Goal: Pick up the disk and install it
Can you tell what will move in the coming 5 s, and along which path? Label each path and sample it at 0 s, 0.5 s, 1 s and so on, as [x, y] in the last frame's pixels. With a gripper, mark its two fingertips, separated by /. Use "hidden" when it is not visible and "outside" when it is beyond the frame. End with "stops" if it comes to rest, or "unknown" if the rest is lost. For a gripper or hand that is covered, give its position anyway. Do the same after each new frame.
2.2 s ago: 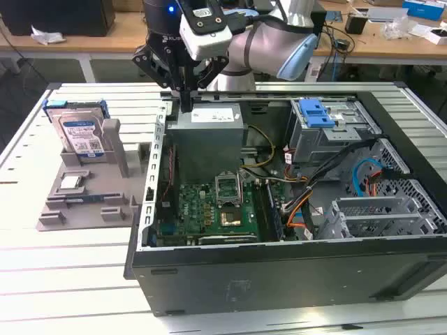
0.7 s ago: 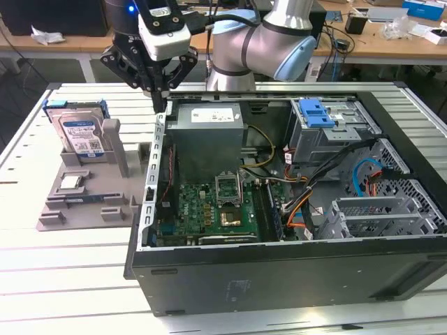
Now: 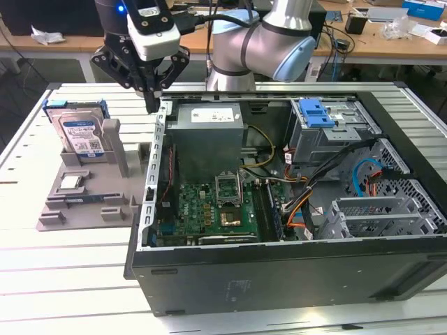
black two-finger gripper: [149, 112]/[156, 112] [144, 112]/[150, 112] [140, 112]/[145, 112] [135, 112]/[141, 112] [131, 113]/[137, 112] [125, 113]/[131, 112] [116, 112]/[123, 111] [106, 112]/[112, 110] [97, 111]/[104, 110] [89, 110]/[96, 109] [82, 109]/[89, 108]

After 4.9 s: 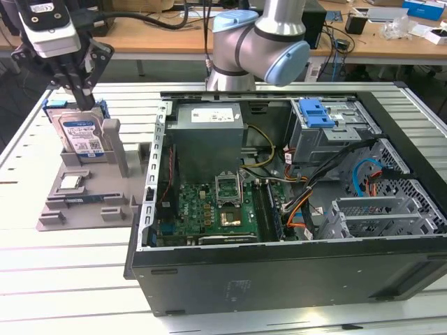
black two-finger gripper: [83, 110]/[89, 108] [79, 108]/[85, 107] [75, 106]/[81, 105] [71, 102]/[77, 101] [67, 99]/[72, 98] [59, 99]/[65, 98] [51, 99]/[57, 97] [43, 99]/[49, 97] [37, 99]/[43, 97] stops

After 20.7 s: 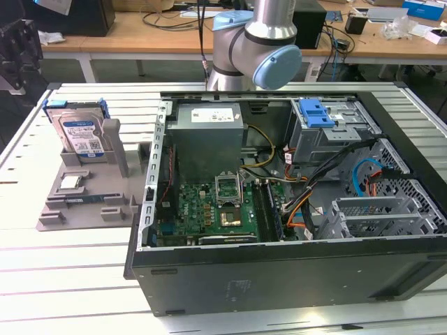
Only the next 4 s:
black two-finger gripper: [29, 105]/[42, 91] [34, 102]/[45, 89] [38, 99]/[49, 86] [43, 96]/[52, 83] [46, 99]/[56, 86] [50, 102]/[59, 88] [54, 105]/[62, 91] [56, 107]/[65, 94] [59, 111]/[67, 97]

